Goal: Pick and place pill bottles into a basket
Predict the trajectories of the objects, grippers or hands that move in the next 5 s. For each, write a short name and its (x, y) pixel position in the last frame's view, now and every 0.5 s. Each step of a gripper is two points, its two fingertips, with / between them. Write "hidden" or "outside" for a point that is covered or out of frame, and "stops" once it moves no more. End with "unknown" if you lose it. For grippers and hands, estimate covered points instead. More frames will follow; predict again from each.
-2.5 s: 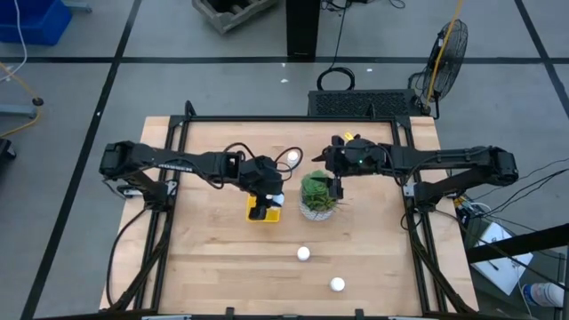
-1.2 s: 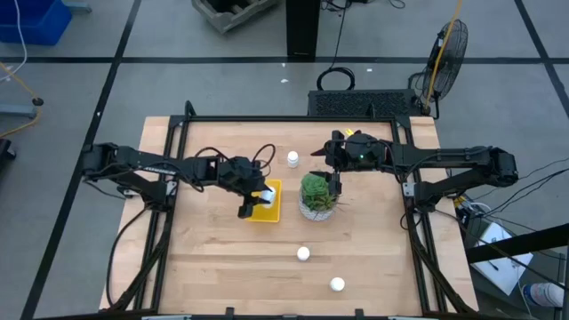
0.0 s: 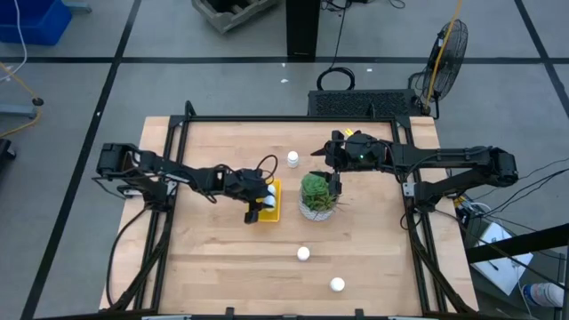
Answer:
robot's left gripper: (273, 197)/(273, 206) (275, 196)/(274, 208) (277, 192)/(276, 207) (263, 175)/(263, 191) (251, 172)/(252, 187) (251, 176)/(251, 191) stops
robot's right gripper: (309, 171)/(311, 155) (310, 171)/(311, 156) (311, 172)/(312, 157) (310, 167)/(312, 151) (319, 138)/(322, 125) (313, 154)/(314, 142) (305, 158)/(305, 146) (301, 160)/(302, 148) (298, 165)/(298, 154) (296, 168)/(296, 156) (295, 169)/(294, 157)

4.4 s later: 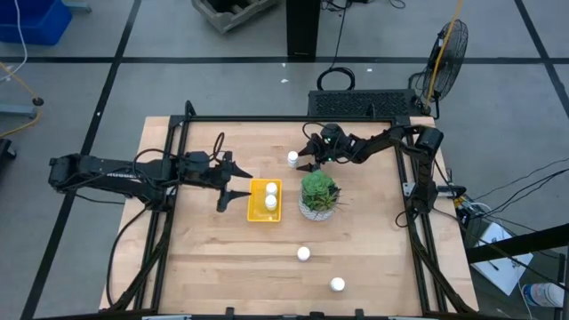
robot's left gripper: (252, 177)/(251, 193) (253, 177)/(252, 193) (253, 176)/(252, 193) (253, 176)/(252, 192) (253, 176)/(252, 192) (254, 176)/(252, 192) (254, 176)/(252, 192) (252, 168)/(253, 184) (253, 163)/(255, 179) (268, 149)/(269, 163) (268, 142)/(268, 156)
robot's right gripper: (296, 168)/(296, 156) (294, 169)/(294, 157) (292, 170)/(291, 157) (293, 171)/(294, 160) (291, 172)/(291, 161) (291, 172)/(291, 161) (291, 170)/(291, 158) (294, 172)/(294, 161) (309, 162)/(311, 151) (321, 169)/(322, 157) (320, 176)/(320, 163)

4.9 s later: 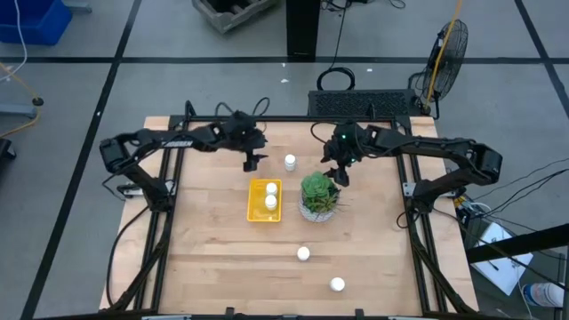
white pill bottle: (290, 163) (290, 163) (290, 163) (290, 162) (290, 162) (282, 171) (273, 184) (267, 189) (263, 190) (259, 191) (257, 191)
robot's left gripper: (267, 143)/(267, 157) (278, 144)/(276, 158) (287, 151)/(284, 164) (290, 154)/(287, 167) (291, 156)/(289, 166) (289, 160)/(287, 168) (274, 171)/(272, 181) (262, 180)/(261, 190) (260, 180)/(260, 189) (258, 184)/(258, 192) (258, 184)/(258, 193)

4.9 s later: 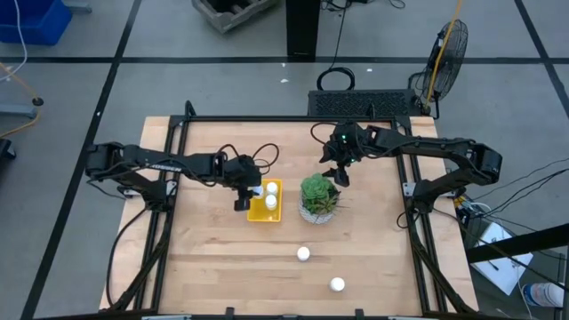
robot's left gripper: (258, 185)/(258, 193) (261, 184)/(261, 193) (262, 179)/(262, 195) (262, 175)/(262, 190) (251, 167)/(250, 183) (238, 171)/(237, 186) stops
robot's right gripper: (320, 176)/(319, 163) (320, 176)/(319, 163) (320, 176)/(320, 163) (321, 176)/(320, 164) (324, 164)/(325, 151) (350, 182)/(351, 170) (352, 229)/(351, 216) (340, 255)/(338, 239) (323, 264)/(321, 248) (323, 258)/(324, 242) (336, 260)/(337, 244)

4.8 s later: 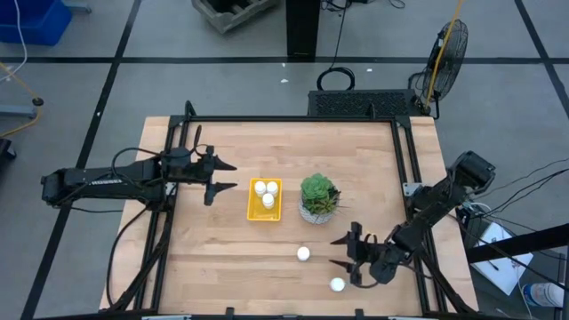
white pill bottle: (337, 284) (337, 284) (337, 284) (337, 284) (337, 283) (337, 282) (336, 281) (334, 280) (328, 254) (316, 221) (309, 206)
robot's right gripper: (330, 260)/(330, 244) (348, 273)/(347, 256) (345, 291)/(342, 272) (341, 294)/(338, 277) (336, 290)/(334, 273) (336, 292)/(334, 276) (335, 294)/(333, 278) (332, 289)/(330, 280) (327, 264)/(325, 254) (315, 224)/(313, 215) (307, 213)/(304, 202)

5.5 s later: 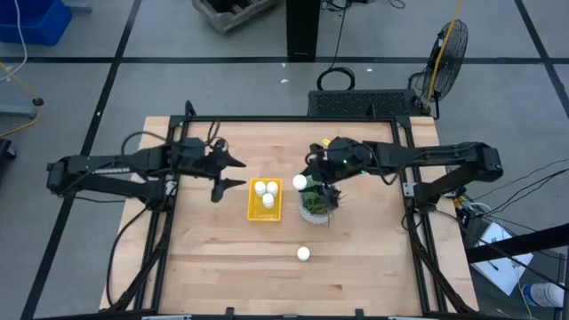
white pill bottle: (300, 182) (286, 171) (284, 169) (281, 173) (278, 176) (278, 176) stops
robot's left gripper: (246, 166)/(246, 181) (261, 161)/(260, 178) (271, 162)/(269, 179) (271, 160)/(270, 177) (277, 164)/(275, 180) (277, 165)/(274, 182) (279, 173)/(276, 189) stops
robot's right gripper: (298, 190)/(296, 180) (284, 180)/(282, 170) (282, 178)/(280, 168) (279, 182)/(276, 173) (277, 185)/(274, 175) stops

